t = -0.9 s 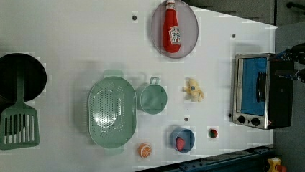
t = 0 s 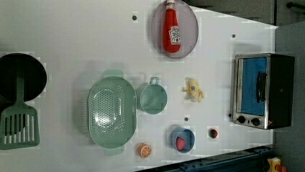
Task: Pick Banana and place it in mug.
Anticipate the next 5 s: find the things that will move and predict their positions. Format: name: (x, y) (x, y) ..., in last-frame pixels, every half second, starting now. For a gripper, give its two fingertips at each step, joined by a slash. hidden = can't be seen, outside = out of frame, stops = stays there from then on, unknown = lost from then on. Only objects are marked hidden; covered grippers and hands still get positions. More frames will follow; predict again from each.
yellow peeled toy banana: (193, 90) (193, 90) (193, 90) (193, 90) (193, 89) (218, 87) (241, 88) (213, 101) (189, 109) (176, 104) (162, 99)
black robot gripper: outside (207, 99)/(222, 108) (201, 93)/(215, 98) (194, 90)/(205, 91) (191, 92)/(198, 92) (213, 91)/(220, 92) (233, 93)/(241, 94) (205, 107)/(212, 108) (182, 114)/(190, 116) (171, 107)/(181, 112) (159, 99)/(172, 108)

